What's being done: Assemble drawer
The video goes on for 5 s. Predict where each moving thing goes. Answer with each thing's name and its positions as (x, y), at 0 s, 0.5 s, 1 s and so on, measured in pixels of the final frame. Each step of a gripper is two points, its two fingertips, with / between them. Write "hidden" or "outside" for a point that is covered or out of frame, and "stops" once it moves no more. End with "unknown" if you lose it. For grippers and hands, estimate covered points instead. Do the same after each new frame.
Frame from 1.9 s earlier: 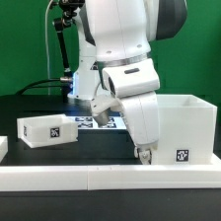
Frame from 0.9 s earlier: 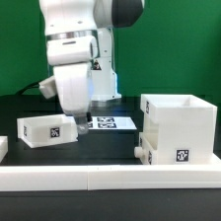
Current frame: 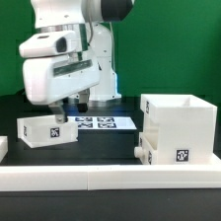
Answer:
white drawer with knob: (48, 131) (48, 131) (48, 131) (48, 131) (48, 131) (48, 131) (50, 130) (58, 127) (73, 124) (87, 124) (98, 125)
gripper: (64, 122)/(81, 113) (53, 115)/(80, 109) (52, 115)/(78, 110) (52, 122)/(78, 116) (53, 132)/(77, 127) (57, 132)/(71, 129) (64, 130)/(66, 130) (73, 125)/(75, 124) (91, 121)/(92, 120) (91, 122)/(92, 121) (94, 123)/(94, 122)

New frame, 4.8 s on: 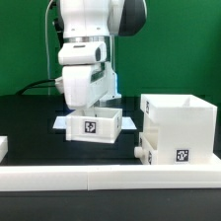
white drawer with knob: (94, 125) (105, 124) (110, 125) (116, 126) (122, 128) (124, 129) (124, 130) (126, 131) (131, 130) (138, 130) (139, 130)
gripper: (92, 123)/(92, 123) (92, 124)/(92, 123) (99, 123)/(99, 123) (99, 125)/(99, 125) (107, 126)/(107, 125) (110, 127)/(109, 127) (109, 128)/(109, 128) (111, 128)/(110, 128) (115, 128)/(114, 127) (123, 128)/(122, 127) (124, 128)/(123, 127)

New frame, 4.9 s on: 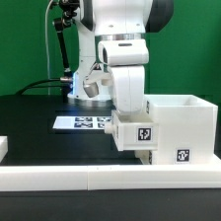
white drawer with knob: (139, 130) (139, 131) (139, 131) (139, 131) (139, 131) (139, 131) (142, 131) (156, 130) (162, 130) (167, 129) (170, 131)
gripper: (124, 128)/(124, 127) (123, 133)/(119, 126) (120, 110)/(116, 103) (99, 98)/(96, 92) (85, 125)/(82, 116) (106, 139)/(101, 127) (111, 140)/(105, 127) (126, 138)/(119, 126) (133, 139)/(125, 126) (138, 137)/(130, 124) (141, 140)/(133, 126)

